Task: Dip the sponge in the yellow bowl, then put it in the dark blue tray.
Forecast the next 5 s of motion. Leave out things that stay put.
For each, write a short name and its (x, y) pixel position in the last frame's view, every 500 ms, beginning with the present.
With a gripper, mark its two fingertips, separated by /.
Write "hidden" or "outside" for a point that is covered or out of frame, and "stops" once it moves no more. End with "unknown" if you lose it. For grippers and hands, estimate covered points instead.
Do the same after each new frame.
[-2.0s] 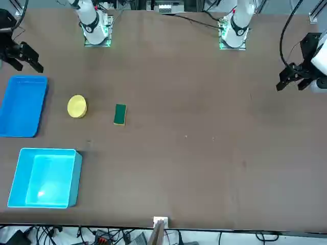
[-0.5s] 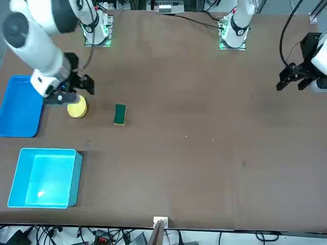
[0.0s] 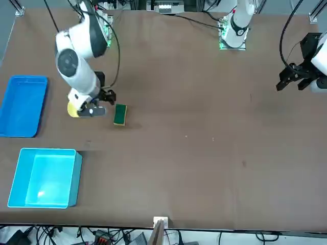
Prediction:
left gripper: (113, 104)/(97, 104) (123, 109)/(109, 108) (127, 113)/(114, 112) (128, 111)/(115, 110) (128, 111)/(115, 110) (128, 112)/(115, 111) (129, 113)/(115, 112) (128, 114)/(116, 113) (126, 114)/(117, 113) (124, 113)/(118, 113) (123, 113)/(117, 112)

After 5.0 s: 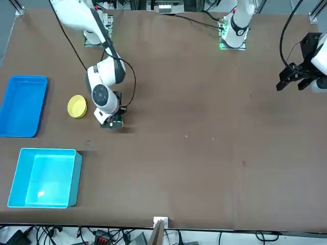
green and yellow sponge: (119, 114) (109, 111) (87, 102) (74, 92) (74, 96) (76, 101) (76, 103) stops
left gripper: (123, 113)/(117, 112) (113, 109)/(107, 108) (91, 99)/(85, 99) (77, 91)/(70, 90) (78, 94)/(71, 94) (79, 100)/(73, 100) (79, 102)/(73, 102) stops

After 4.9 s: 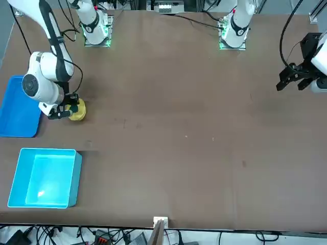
green and yellow sponge: (74, 104) (75, 105) (76, 106) (76, 106) (75, 105) (73, 104) (70, 102) (52, 95) (33, 89) (21, 90) (15, 97)
left gripper: (77, 103)/(71, 103) (78, 104)/(72, 103) (79, 104)/(73, 104) (79, 105)/(73, 104) (78, 104)/(72, 103) (76, 103)/(70, 102) (74, 101)/(67, 101) (56, 93)/(49, 93) (38, 88)/(30, 87) (25, 89)/(17, 88) (19, 96)/(12, 95)

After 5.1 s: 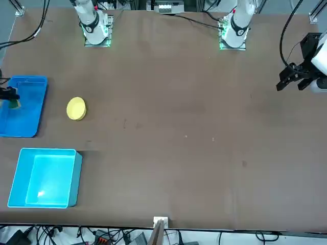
green and yellow sponge: (14, 99) (18, 102) stops
left gripper: (18, 97)/(10, 97) (22, 101)/(14, 100) (26, 102)/(13, 101) (18, 98)/(5, 99) (5, 91)/(0, 92) outside (1, 82)/(0, 84) (19, 81)/(0, 83) (40, 80)/(18, 83) (54, 87)/(32, 88) (55, 82)/(34, 83)

